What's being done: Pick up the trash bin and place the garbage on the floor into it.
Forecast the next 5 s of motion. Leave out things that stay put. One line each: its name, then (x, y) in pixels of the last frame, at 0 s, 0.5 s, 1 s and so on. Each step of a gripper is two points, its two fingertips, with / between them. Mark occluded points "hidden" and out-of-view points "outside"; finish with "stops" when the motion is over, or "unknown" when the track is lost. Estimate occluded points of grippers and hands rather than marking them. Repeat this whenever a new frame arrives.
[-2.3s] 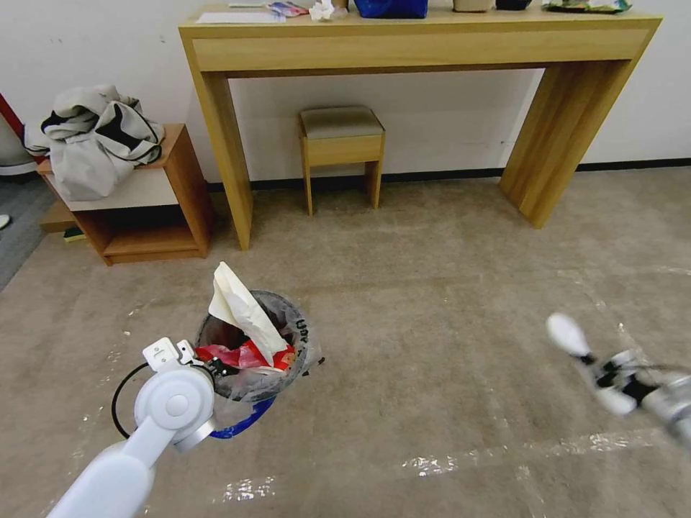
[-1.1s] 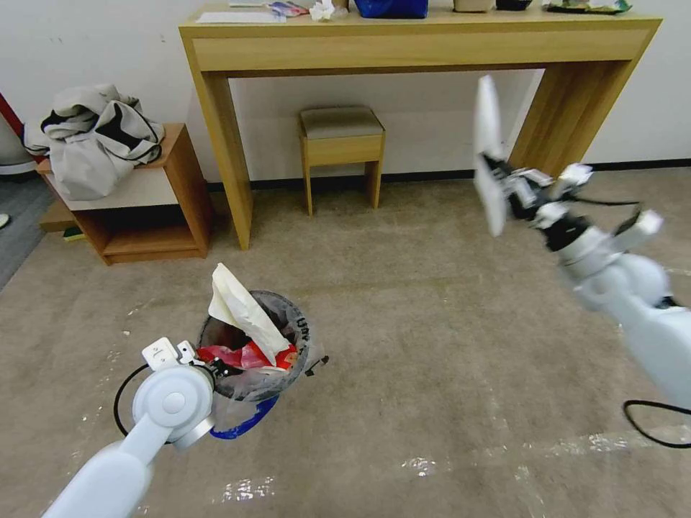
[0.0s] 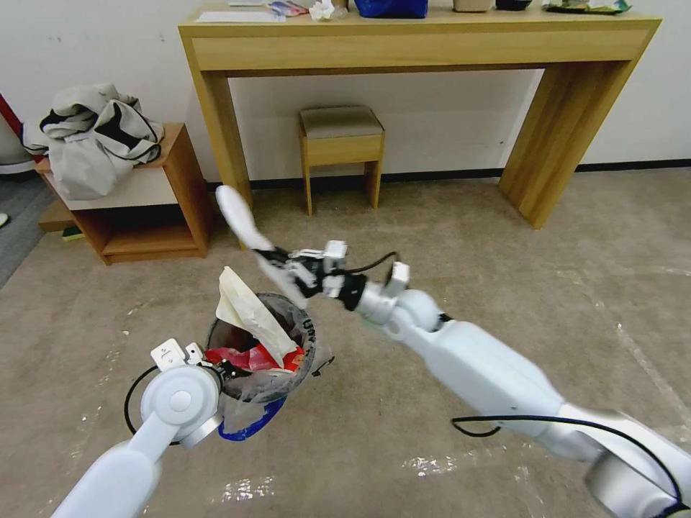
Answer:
white shoe insole: (260, 246) (251, 268) (241, 291) (236, 306) (238, 312) (241, 317) (242, 321) (243, 322) (244, 323) (247, 325) (248, 328)
robot's right gripper: (258, 249)/(258, 249) (214, 275)/(213, 275) (215, 299)/(215, 299) (231, 309)/(231, 309) (237, 317)/(237, 317) (241, 322)/(241, 322) (246, 329)/(246, 329) (248, 335)/(248, 335) (254, 322)/(246, 338) (267, 305)/(249, 343) (302, 259)/(284, 297)

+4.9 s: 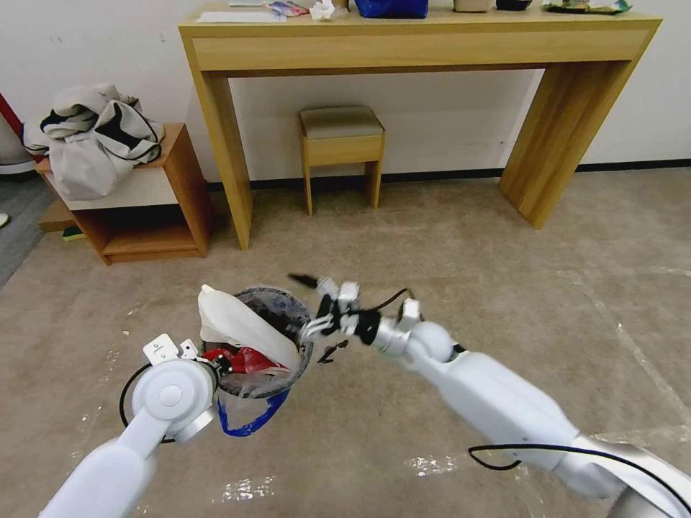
red trash bin with plastic liner: (258, 344) (259, 350) (260, 357) (260, 363) (257, 368) (253, 371) (250, 372) (246, 371) stops
white shoe insole: (248, 327) (249, 333) (249, 339) (249, 345) (247, 349) (240, 350) (234, 351) (226, 352) (228, 352) (222, 358) (233, 355)
robot's left gripper: (220, 369)/(221, 369) (220, 377)/(220, 377) (221, 381)/(221, 381) (221, 391)/(221, 391) (220, 396)/(220, 396) (218, 400)/(218, 400) (219, 402)/(219, 402) (205, 416)/(223, 400) (179, 429)/(219, 395) (161, 436)/(206, 401) (141, 435)/(189, 398)
robot's right gripper: (290, 279)/(272, 319) (339, 219)/(320, 256) (398, 215)/(374, 246) (404, 247)/(379, 276) (404, 257)/(379, 286) (404, 265)/(379, 294) (403, 269)/(377, 300) (401, 269)/(376, 300) (398, 269)/(373, 299) (396, 266)/(372, 297) (393, 263)/(369, 293)

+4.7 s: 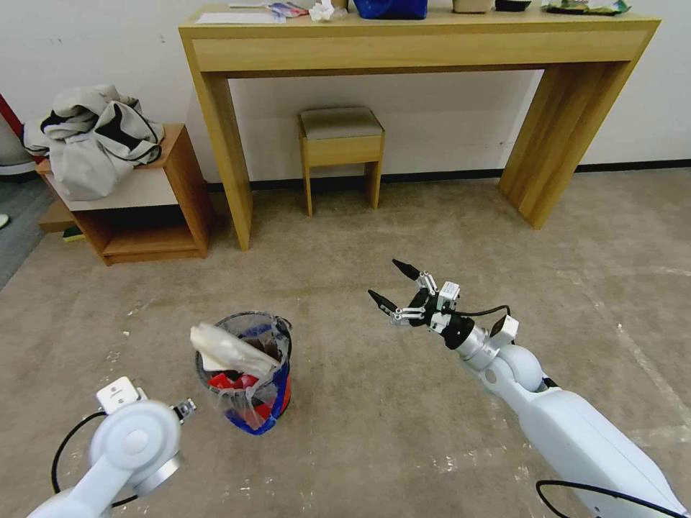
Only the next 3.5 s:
robot's left gripper: (141, 443)/(190, 407) (149, 422)/(194, 386) (111, 327)/(164, 305) (112, 239)/(173, 230) (191, 228)/(243, 227) (202, 243)/(253, 245) stops
robot's right gripper: (397, 263)/(373, 293) (392, 267)/(369, 297) (428, 246)/(399, 263) (514, 223)/(469, 223) (516, 246)/(467, 248) (510, 255)/(461, 261) stops

